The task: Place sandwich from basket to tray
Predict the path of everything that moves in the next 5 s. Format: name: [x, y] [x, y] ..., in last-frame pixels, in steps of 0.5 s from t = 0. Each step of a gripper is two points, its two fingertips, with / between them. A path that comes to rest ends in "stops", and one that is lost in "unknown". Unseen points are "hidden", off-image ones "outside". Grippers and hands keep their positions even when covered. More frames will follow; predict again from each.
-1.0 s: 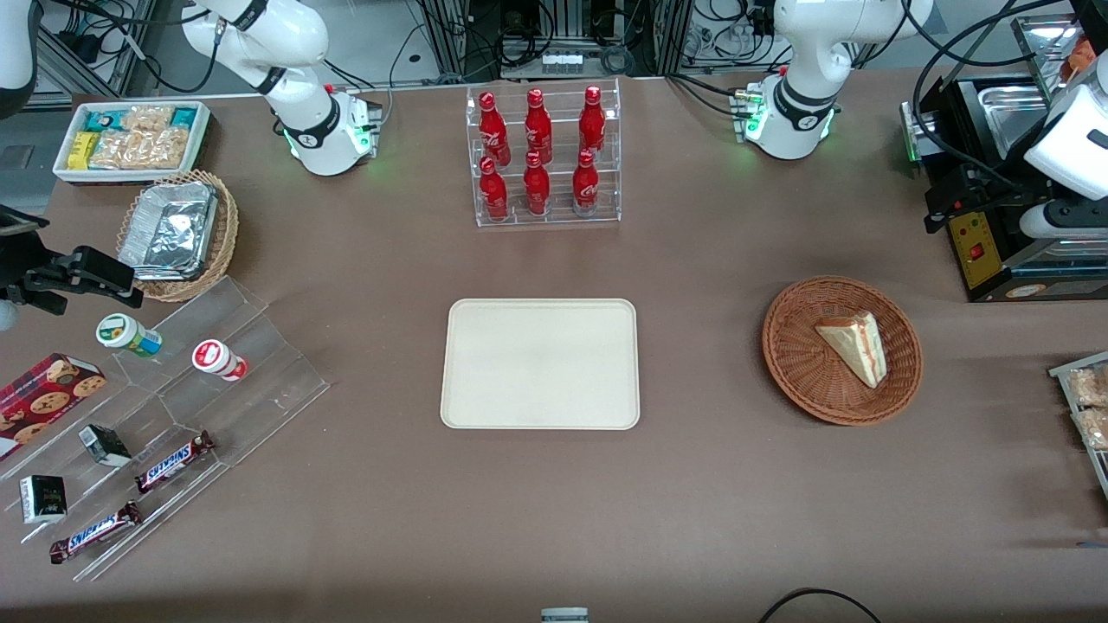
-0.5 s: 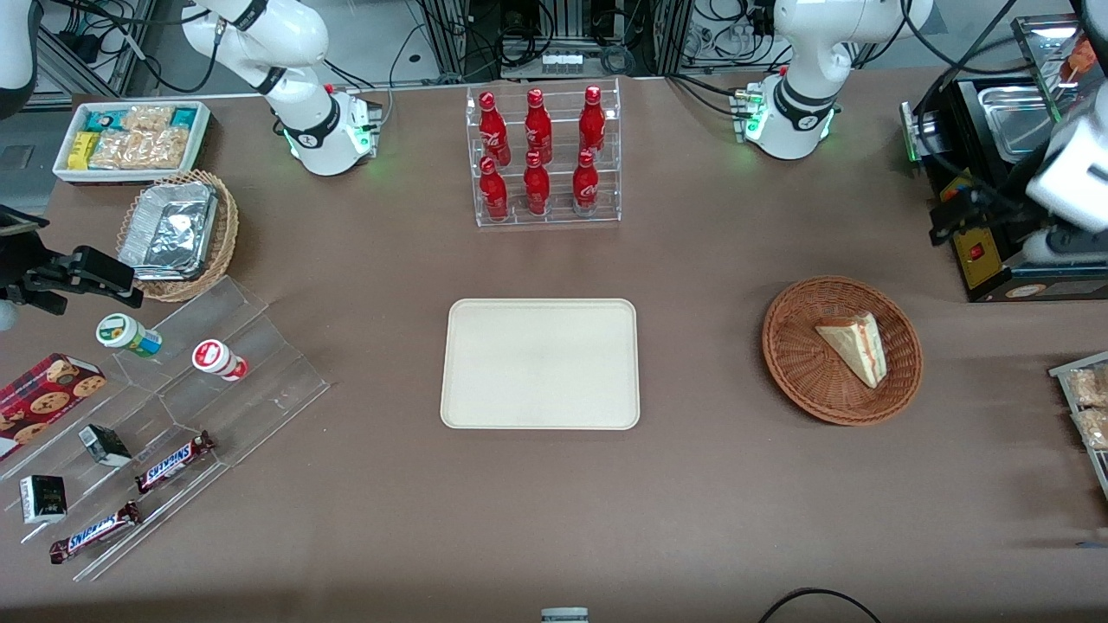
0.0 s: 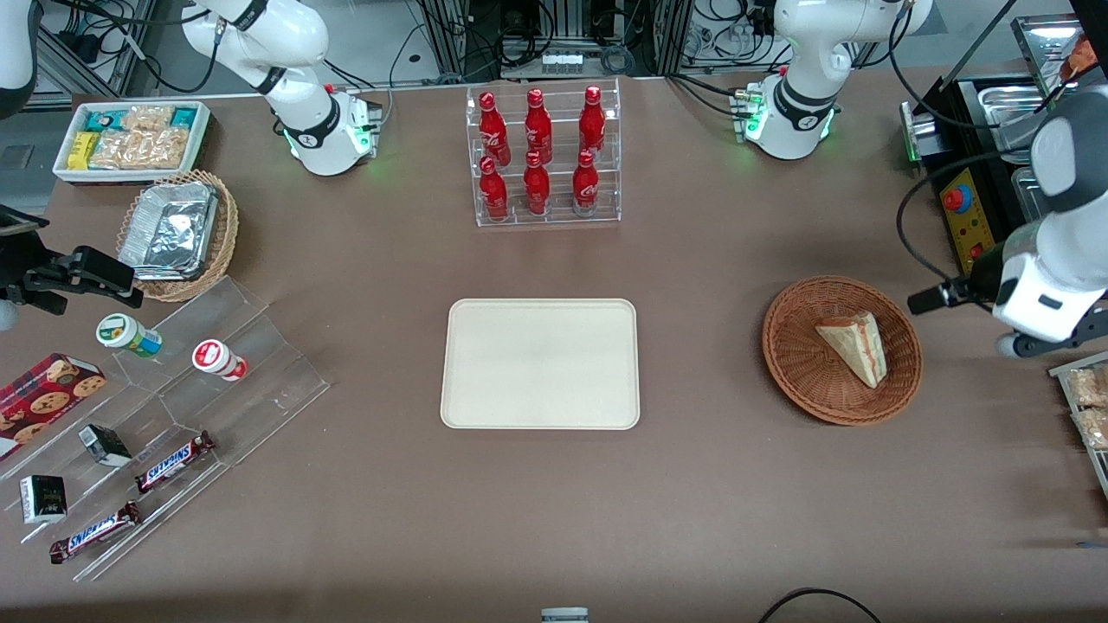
triangular sandwich: [855, 344] [855, 344] [855, 344] [855, 344] [855, 344] [858, 347] [839, 317] [730, 297] [632, 304] [590, 329] [578, 349]
gripper: [914, 308]/[971, 289] [885, 340]/[929, 314] [865, 346]/[900, 317] [854, 349]/[888, 321] [843, 349]/[876, 322] [845, 344]/[865, 327] [843, 312]/[856, 304] [723, 266]/[738, 262] [618, 274]/[629, 273] [579, 309]/[588, 308] [571, 327]/[578, 327]

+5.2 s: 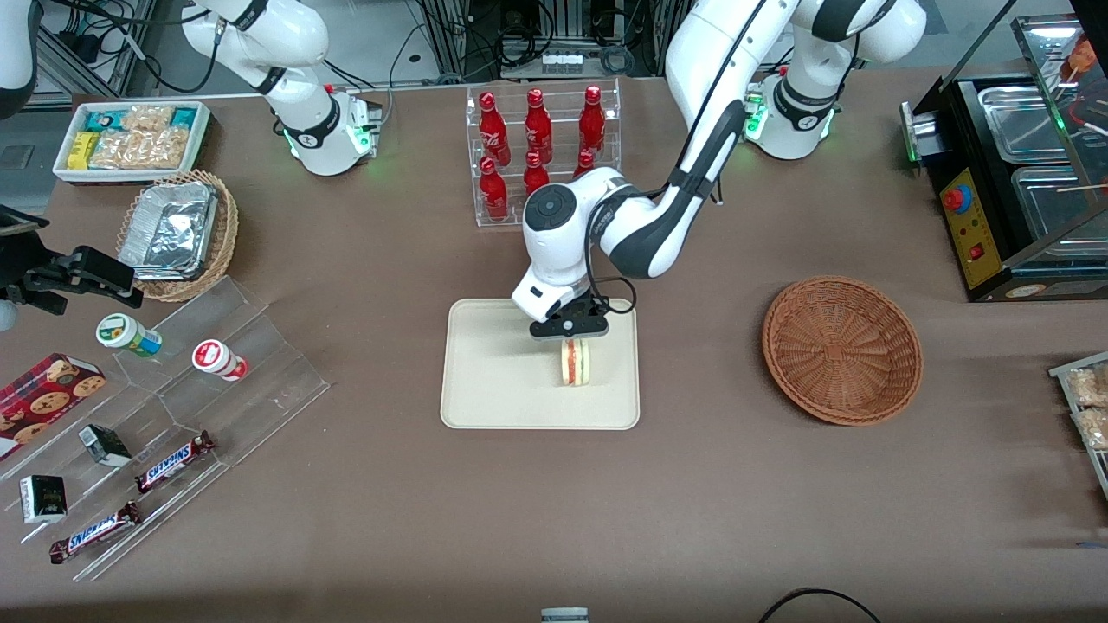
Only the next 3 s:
gripper: [572, 332]/[579, 331] [572, 339]/[583, 338] [554, 342]/[597, 337] [623, 315]/[681, 297] [750, 289]/[815, 272] [865, 254]/[933, 245] [918, 255]/[983, 249]

